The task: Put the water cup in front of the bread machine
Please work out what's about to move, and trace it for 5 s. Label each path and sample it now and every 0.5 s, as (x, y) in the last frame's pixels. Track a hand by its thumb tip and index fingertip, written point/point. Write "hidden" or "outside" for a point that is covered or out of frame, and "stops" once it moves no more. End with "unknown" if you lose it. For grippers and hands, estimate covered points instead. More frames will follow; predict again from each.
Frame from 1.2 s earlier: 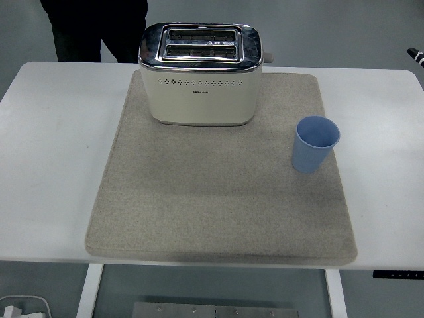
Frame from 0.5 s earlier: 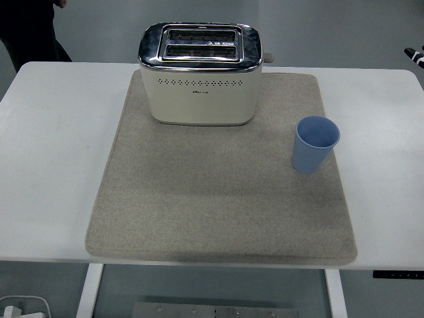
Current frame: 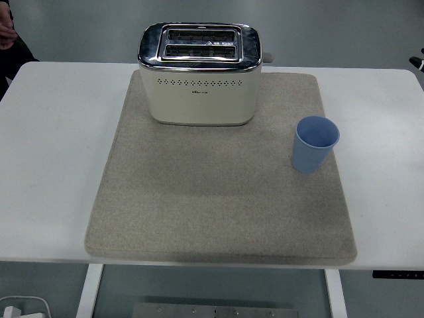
blue plastic cup: (314, 144) (314, 144) (314, 144) (314, 144) (314, 144) (313, 142) (314, 142) (312, 141) (309, 133) (263, 125) (221, 123)
black and white robot hand: (409, 60)/(421, 50) (386, 121)/(393, 83) (352, 165)/(355, 121) (328, 169)/(332, 128) (310, 161)/(315, 123) (307, 158)/(312, 124) (307, 160)/(314, 126) (299, 157)/(310, 126) (297, 149)/(306, 118) (251, 141)/(262, 110) (210, 138)/(220, 108)

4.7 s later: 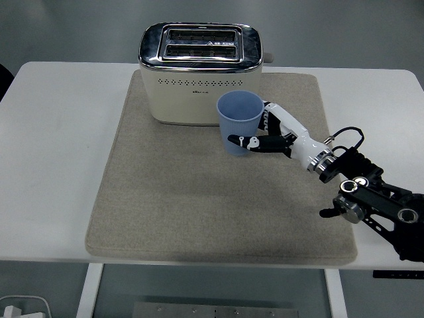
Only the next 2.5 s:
blue plastic cup: (239, 122) (209, 123) (196, 128) (191, 134) (192, 137) (195, 138)
black and white robot hand: (228, 138)/(238, 107) (197, 139)/(207, 109) (185, 143)/(194, 113) (184, 149)/(190, 110) (196, 147)/(200, 102) (255, 129)/(262, 85)

